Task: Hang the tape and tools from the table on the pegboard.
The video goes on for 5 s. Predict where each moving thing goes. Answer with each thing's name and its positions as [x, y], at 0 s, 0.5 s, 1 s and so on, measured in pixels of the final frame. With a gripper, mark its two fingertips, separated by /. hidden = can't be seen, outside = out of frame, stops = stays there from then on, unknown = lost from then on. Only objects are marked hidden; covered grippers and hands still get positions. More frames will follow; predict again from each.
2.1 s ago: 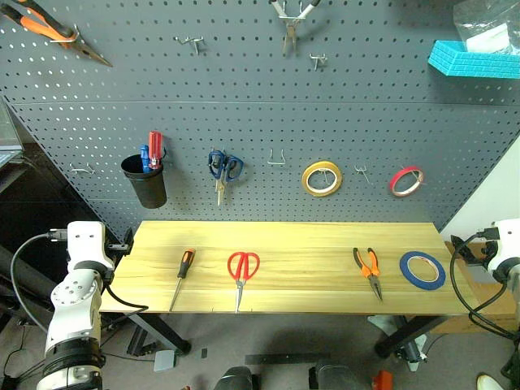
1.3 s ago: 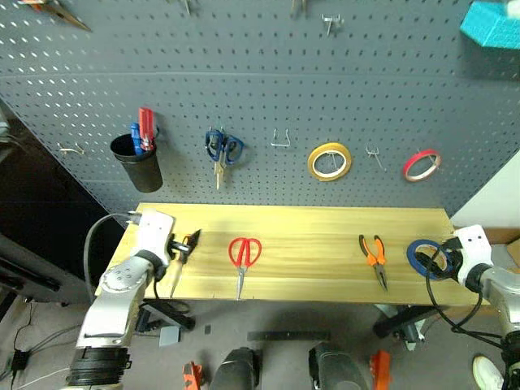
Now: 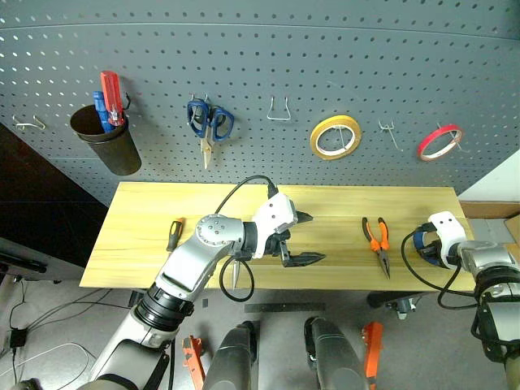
blue tape roll: [437, 245] [457, 202] [416, 164] [388, 142] [376, 139] stops
orange and black pliers: [379, 245] [376, 242] [378, 243] [376, 242] [373, 240] [376, 240] [356, 216] [311, 154] [266, 92] [254, 45] [267, 65]
left gripper: [314, 218]/[327, 256] [310, 208]/[323, 249] [314, 187]/[330, 227] [307, 180]/[323, 218] [286, 191]/[299, 227] [284, 201]/[294, 238] [270, 196]/[284, 230] [237, 179]/[260, 209] [204, 162]/[236, 187] [210, 138]/[244, 162] [225, 131]/[257, 156]
right gripper: [420, 252]/[430, 247] [437, 221]/[445, 215] [400, 192]/[408, 187] [374, 189]/[386, 183] [357, 224]/[379, 218] [363, 233]/[382, 228] [349, 214]/[365, 212] [305, 156]/[320, 153] [261, 99]/[275, 95] [249, 59]/[264, 55] [261, 76]/[273, 72]

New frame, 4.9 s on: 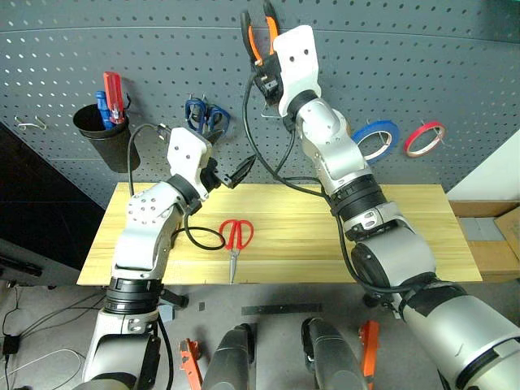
blue tape roll: [374, 142] [375, 142] [369, 141] [362, 139] stops
orange and black pliers: [265, 57] [275, 96] [269, 103] [262, 106] stops
left gripper: [223, 130]/[256, 155] [230, 135]/[262, 158] [224, 186]/[254, 201] [214, 247]/[242, 251] [217, 254]/[238, 257] [217, 254]/[225, 256] [187, 252]/[199, 254] [211, 251]/[236, 255] [214, 256]/[236, 259] [217, 253]/[232, 256] [221, 253]/[227, 255]
right gripper: [259, 69]/[271, 65] [269, 105]/[280, 101] [262, 168]/[279, 153] [254, 237]/[275, 208] [254, 235]/[275, 207] [259, 232]/[281, 204] [261, 232]/[283, 202] [273, 244]/[288, 210] [270, 254]/[282, 215] [268, 252]/[282, 214] [266, 249]/[281, 213]

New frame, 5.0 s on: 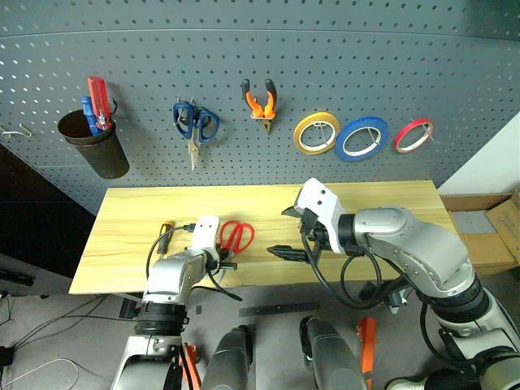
red-handled scissors: [231, 246] [210, 228] [182, 169] [190, 144] [191, 134] [197, 132] stops
orange and black screwdriver: [162, 249] [163, 248] [165, 247] [163, 248] [161, 249] [165, 247] [161, 244] [162, 234] [114, 81] [55, 45] [85, 128]
left gripper: [221, 253]/[227, 255] [200, 235]/[206, 237] [171, 180]/[180, 183] [180, 154]/[188, 158] [174, 184]/[206, 188] [149, 233]/[175, 236] [159, 231]/[178, 232] [156, 222]/[168, 222] [97, 71]/[120, 69] [28, 10]/[54, 5] [51, 71]/[89, 58]
right gripper: [266, 249]/[281, 213] [265, 223]/[281, 180] [260, 200]/[279, 151] [257, 194]/[277, 146] [249, 190]/[272, 145] [216, 232]/[240, 206] [211, 221]/[233, 190] [211, 211]/[234, 171] [204, 180]/[223, 133] [199, 165]/[222, 119] [197, 157]/[223, 108]

